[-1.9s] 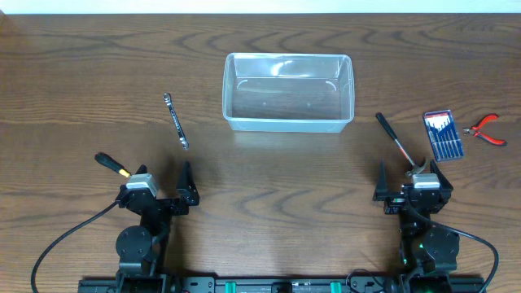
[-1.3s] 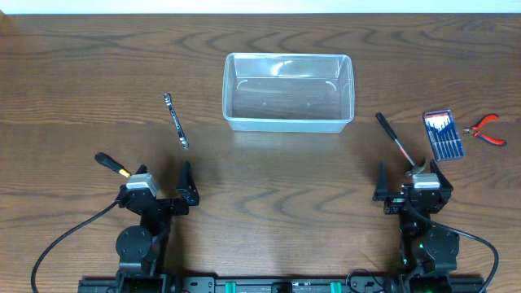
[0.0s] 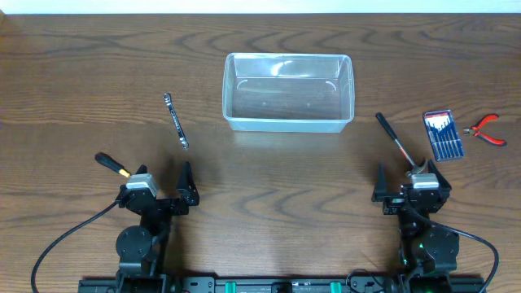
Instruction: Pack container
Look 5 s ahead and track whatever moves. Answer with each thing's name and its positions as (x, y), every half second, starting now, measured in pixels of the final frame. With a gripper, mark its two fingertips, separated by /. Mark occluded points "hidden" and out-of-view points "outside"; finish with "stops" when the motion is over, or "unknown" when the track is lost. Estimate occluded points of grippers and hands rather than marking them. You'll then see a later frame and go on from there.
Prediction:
robot's left gripper: (148, 168)/(186, 164) (146, 174)/(184, 166) (138, 174)/(180, 160) (138, 182)/(180, 168) stops
robot's right gripper: (380, 164)/(427, 161) (366, 168)/(405, 167) (393, 157)/(436, 168) (428, 158)/(482, 160) (444, 139)/(491, 135) (435, 137)/(476, 133) (424, 140)/(462, 137) (425, 135)/(463, 132) (427, 136)/(465, 133) (431, 138)/(468, 137) (427, 141)/(464, 140)

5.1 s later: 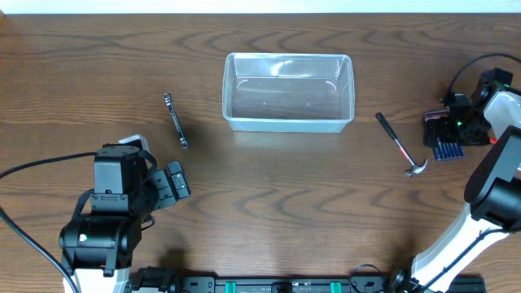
blue screwdriver set case: (444, 135) (443, 136) (444, 136) (444, 120) (377, 70) (292, 67) (278, 105) (282, 113) stops
clear plastic container: (288, 92) (288, 92) (288, 92) (288, 92) (288, 92) (288, 93) (288, 95) (288, 103) stops
robot's right gripper: (426, 143)/(462, 142) (432, 142)/(457, 141) (432, 142)/(457, 141) (431, 131)/(457, 131) (374, 81)/(400, 70) (277, 79)/(290, 54) (280, 120)/(289, 98) (281, 125)/(294, 94) (361, 40)/(407, 31) (501, 71)/(518, 111) (505, 92)/(508, 131)

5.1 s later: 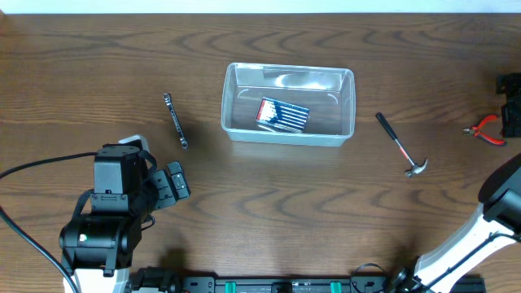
red-handled pliers: (485, 130) (485, 130) (485, 129) (485, 128) (484, 128) (484, 128) (483, 130) (483, 133) (482, 132) (476, 131) (470, 133)
robot's right gripper: (503, 94)/(507, 132) (498, 98)/(503, 134) (487, 107)/(494, 141) (482, 109)/(489, 143) (477, 113)/(488, 146) (472, 90)/(487, 122) (474, 92)/(490, 124) (469, 103)/(486, 133) (470, 113)/(480, 131) (470, 121)/(474, 127) (471, 125)/(472, 126)

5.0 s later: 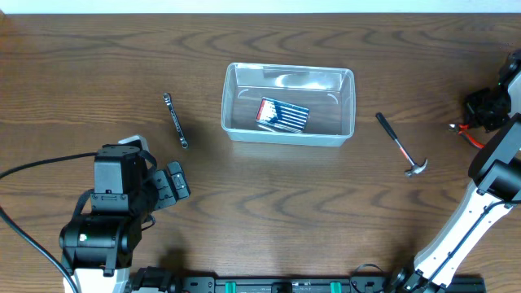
red-handled pliers: (471, 133) (469, 133) (425, 77) (381, 75) (340, 93) (315, 108) (324, 113) stops
robot's right gripper: (471, 124)/(472, 126) (467, 128)/(468, 129) (424, 64)/(426, 65) (300, 76)/(301, 75) (298, 96)/(299, 95) (312, 107)/(313, 106) (318, 112)/(332, 104) (347, 56)/(381, 52) (418, 103)/(452, 125) (402, 141)/(438, 159) (395, 150)/(427, 169)

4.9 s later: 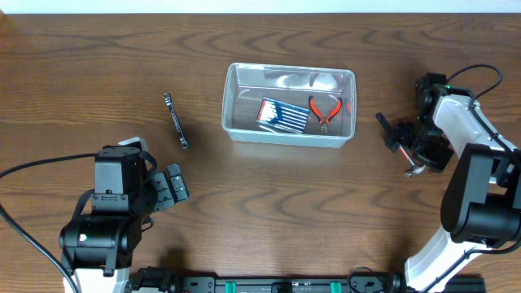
small claw hammer: (401, 146) (396, 142) (395, 141) (394, 141) (394, 141) (394, 141) (395, 136) (395, 132) (396, 129) (396, 127) (396, 125)
robot's right gripper: (397, 151)/(430, 170) (390, 144)/(422, 162) (389, 145)/(420, 163) (388, 146)/(420, 165) (389, 146)/(420, 164) (388, 145)/(420, 163) (388, 146)/(420, 163) (393, 147)/(415, 159) (396, 148)/(412, 157) (396, 147)/(412, 156) (396, 143)/(413, 152)

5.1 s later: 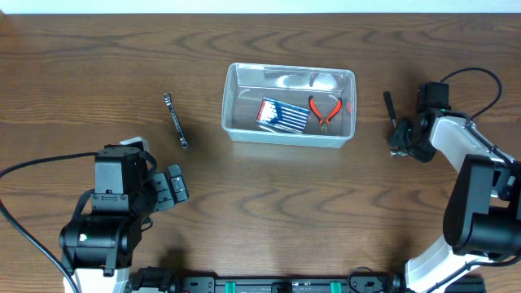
small claw hammer: (396, 125) (398, 122) (401, 120) (398, 119) (392, 120) (387, 123) (385, 125) stops

